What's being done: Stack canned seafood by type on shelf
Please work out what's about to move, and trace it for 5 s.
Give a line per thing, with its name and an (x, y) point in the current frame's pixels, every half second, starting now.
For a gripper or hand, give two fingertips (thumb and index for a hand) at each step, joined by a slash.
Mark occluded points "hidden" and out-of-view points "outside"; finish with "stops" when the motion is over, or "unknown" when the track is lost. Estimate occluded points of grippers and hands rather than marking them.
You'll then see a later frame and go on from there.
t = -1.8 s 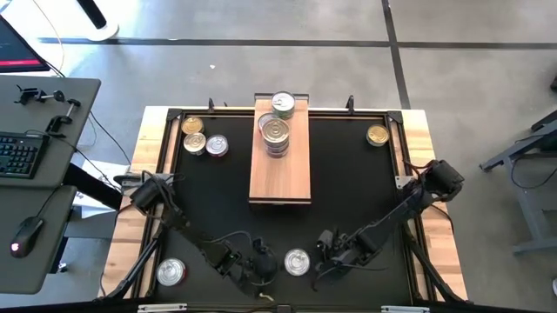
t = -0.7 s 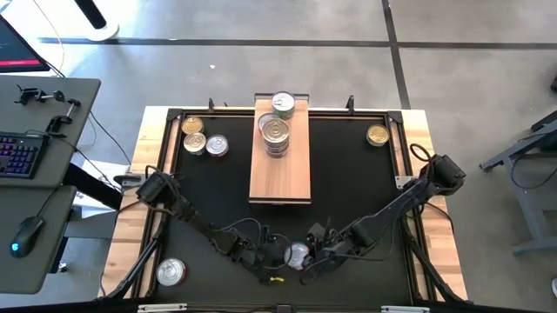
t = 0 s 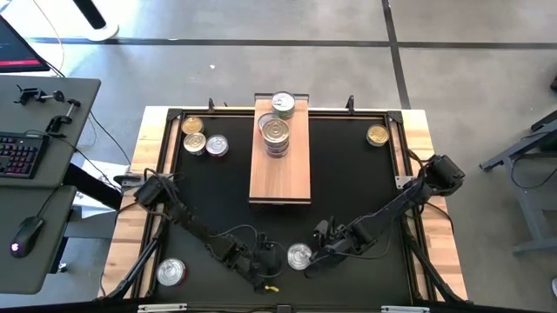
red-label can with silver lid: (299, 256) (301, 256) (299, 258) (297, 259) (301, 257) (315, 254) (322, 245) stops
left gripper: (285, 265)/(282, 243) (293, 264)/(291, 243) (294, 265)/(292, 244) (294, 265)/(291, 244) (294, 263)/(292, 243) (297, 256)/(293, 237) (297, 253)/(292, 233) (311, 246)/(309, 231) (314, 247)/(312, 232) stops
right gripper: (305, 270)/(304, 243) (304, 269)/(302, 243) (302, 270)/(301, 246) (301, 270)/(299, 247) (304, 269)/(302, 245) (313, 265)/(312, 243) (324, 257)/(321, 233) (327, 260)/(323, 235) (335, 265)/(330, 232) (333, 265)/(328, 232) (328, 265)/(325, 233)

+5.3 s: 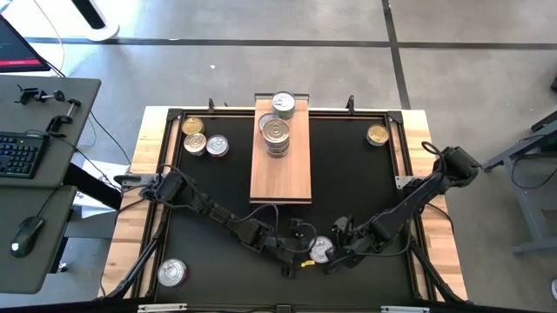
red-label can with silver lid: (321, 249) (314, 249) (312, 242) (315, 233) (314, 227) (314, 227) (311, 236) (308, 245) (307, 247) stops
left gripper: (314, 253)/(312, 238) (309, 255)/(308, 241) (309, 252)/(308, 238) (312, 247)/(310, 233) (311, 244)/(309, 229) (312, 240)/(311, 224) (308, 248)/(306, 230) (304, 257)/(302, 235) (304, 258)/(303, 236) stops
right gripper: (326, 265)/(323, 233) (322, 265)/(319, 234) (322, 261)/(317, 230) (321, 252)/(315, 221) (320, 242)/(314, 214) (317, 240)/(312, 214) (318, 249)/(312, 223) (318, 257)/(313, 233) (314, 259)/(309, 235) (310, 260)/(306, 237) (309, 260)/(304, 240)

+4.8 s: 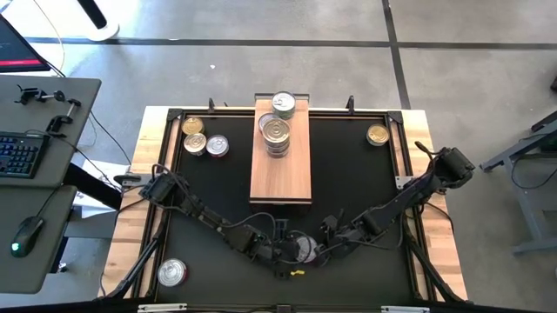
red-label can with silver lid: (305, 250) (305, 252) (307, 249) (309, 247) (307, 250) (301, 251) (278, 219) (280, 177) (282, 136) (282, 103) (276, 106)
left gripper: (304, 261)/(303, 237) (305, 262)/(304, 240) (297, 263)/(296, 238) (282, 272)/(283, 242) (265, 283)/(270, 254) (256, 256)/(268, 219) (217, 222)/(238, 178) (225, 199)/(244, 161) (234, 176)/(251, 144) (237, 157)/(253, 130) (219, 158)/(234, 127)
right gripper: (309, 261)/(305, 238) (309, 259)/(303, 243) (313, 254)/(303, 243) (315, 252)/(305, 241) (313, 255)/(303, 243) (307, 257)/(298, 244) (284, 226)/(279, 211) (285, 185)/(281, 170) (287, 143)/(283, 129) (287, 111)/(283, 96) (281, 113)/(277, 99)
human hand: outside outside outside outside outside outside outside outside outside (329, 307)/(344, 309) (315, 306)/(329, 309)

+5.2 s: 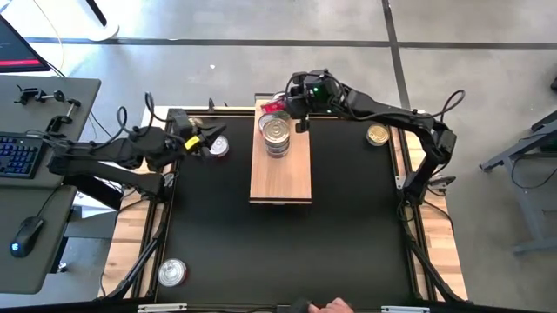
red-label can with silver lid: (273, 107) (267, 114) (267, 114) (268, 113) (267, 115) stops
left gripper: (211, 158)/(226, 125) (213, 161)/(228, 130) (213, 161)/(228, 130) (213, 161)/(228, 130) (213, 161)/(228, 130) (213, 161)/(228, 130) (213, 161)/(228, 129) (212, 160)/(227, 128) (211, 159)/(226, 128) (216, 162)/(232, 131) (224, 163)/(241, 134)
right gripper: (278, 114)/(274, 100) (272, 122)/(268, 106) (273, 121)/(268, 106) (273, 121)/(269, 105) (272, 123)/(268, 106) (272, 126)/(267, 107) (272, 127)/(269, 106) (275, 130)/(272, 103) (277, 130)/(274, 103) (293, 121)/(290, 95) (315, 116)/(314, 97)
human hand: (310, 306)/(323, 309) (303, 307)/(316, 310) (312, 311)/(323, 310) (323, 311)/(332, 309) (323, 311)/(332, 309) (324, 311)/(332, 309) (328, 311)/(337, 308) (337, 311)/(342, 309) (339, 311)/(344, 309) outside outside

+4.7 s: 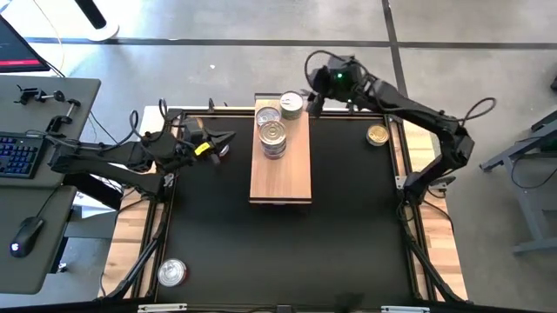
red-label can with silver lid: (218, 146) hidden hidden (218, 146) (218, 146) hidden hidden hidden (245, 253) (273, 256) (288, 252)
left gripper: (218, 163)/(236, 133) (227, 163)/(244, 135) (217, 160)/(230, 136) (211, 156)/(222, 137) (215, 160)/(227, 142) (222, 175)/(233, 155) (230, 189)/(238, 168) (227, 234)/(237, 213) (240, 264)/(249, 242) (269, 267)/(275, 245) (285, 264)/(289, 241)
right gripper: (305, 116)/(300, 90) (321, 116)/(323, 101) (316, 122)/(315, 110) (312, 145)/(310, 135) (311, 175)/(309, 165) (314, 180)/(312, 169) (317, 185)/(314, 172) (324, 208)/(319, 194) (325, 235)/(320, 218) (318, 257)/(315, 237) (310, 261)/(308, 239)

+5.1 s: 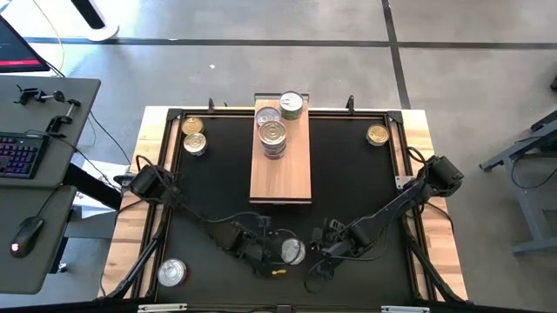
red-label can with silver lid: (292, 251) (292, 251) (292, 252) (291, 253) (286, 252) (282, 251) (282, 252) (281, 253) hidden (259, 246) (248, 204)
left gripper: (290, 263)/(293, 240) (290, 263)/(293, 240) (290, 263)/(293, 241) (289, 265)/(291, 242) (286, 264)/(288, 242) (284, 264)/(286, 241) (262, 272)/(265, 245) (238, 279)/(245, 252) (231, 276)/(242, 248) (198, 253)/(222, 216) (171, 233)/(202, 190)
right gripper: (308, 262)/(305, 240) (299, 263)/(297, 239) (295, 264)/(293, 240) (292, 264)/(291, 242) (289, 262)/(284, 242) (287, 260)/(280, 242) (288, 258)/(277, 245) (290, 258)/(273, 248) (287, 260)/(272, 248) (271, 257)/(262, 239) (252, 216)/(250, 194)

